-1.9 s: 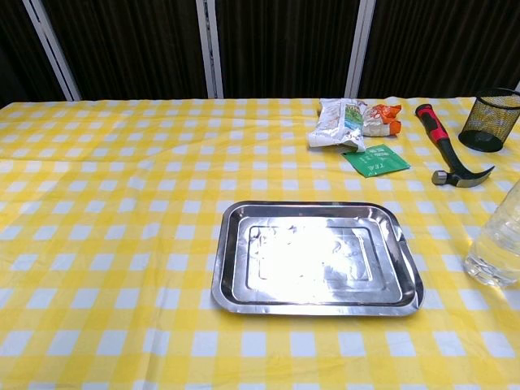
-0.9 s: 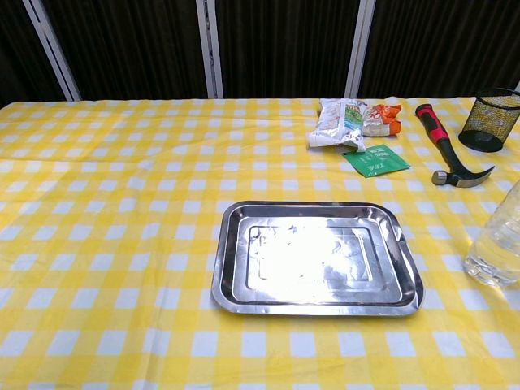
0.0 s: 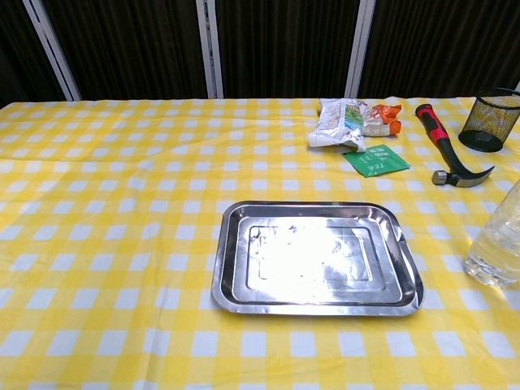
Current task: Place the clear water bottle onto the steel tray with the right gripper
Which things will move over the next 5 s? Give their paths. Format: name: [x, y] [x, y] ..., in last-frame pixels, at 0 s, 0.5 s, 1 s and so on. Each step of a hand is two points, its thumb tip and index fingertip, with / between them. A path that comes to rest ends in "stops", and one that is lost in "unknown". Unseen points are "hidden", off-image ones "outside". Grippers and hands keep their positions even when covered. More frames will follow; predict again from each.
clear water bottle: [509, 231] [509, 231] [508, 223] [508, 213] [501, 194] [468, 173] [447, 138] [474, 62] [468, 73] [455, 139] [499, 75]
right robot hand: outside [518, 242]/[501, 165] [495, 247]/[478, 200] [492, 223]/[482, 194] [473, 206]/[468, 186] [421, 207]/[416, 185] [394, 182]/[390, 163] [424, 88]/[418, 75] [420, 91]/[412, 83] [405, 180]/[398, 168] [476, 80]/[462, 70]

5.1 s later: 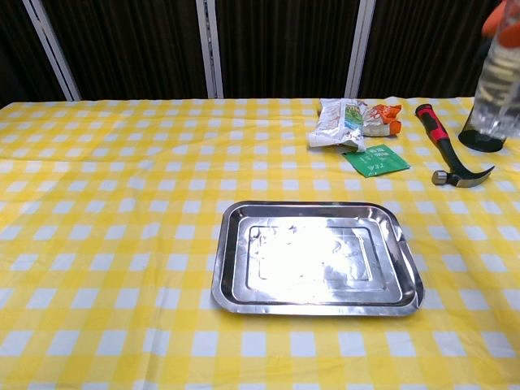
clear water bottle: [510, 50] [515, 75] [477, 152] [409, 116] [355, 117] [447, 103] hidden [455, 127] [503, 152] [512, 181] [400, 169]
right robot hand: [499, 39]/[483, 31] [518, 52]/[497, 46] [429, 188]/[418, 177] [353, 160]/[346, 145] [299, 168]/[302, 150] [390, 149]/[389, 130] outside [408, 167]/[403, 150] [479, 169]/[475, 154] [495, 191]/[485, 175] [357, 207]/[356, 190]

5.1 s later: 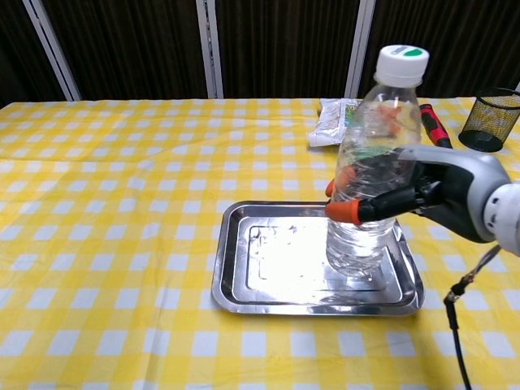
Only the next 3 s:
clear water bottle: [375, 166] [356, 170] [345, 203] [337, 207] [342, 209] [375, 206] [400, 215]
right robot hand: [325, 210]/[326, 193] [311, 208]/[318, 191] [304, 239]/[310, 219] [297, 247]/[305, 218] [312, 259]/[323, 193] [406, 223]/[404, 163] [518, 236]/[500, 176]

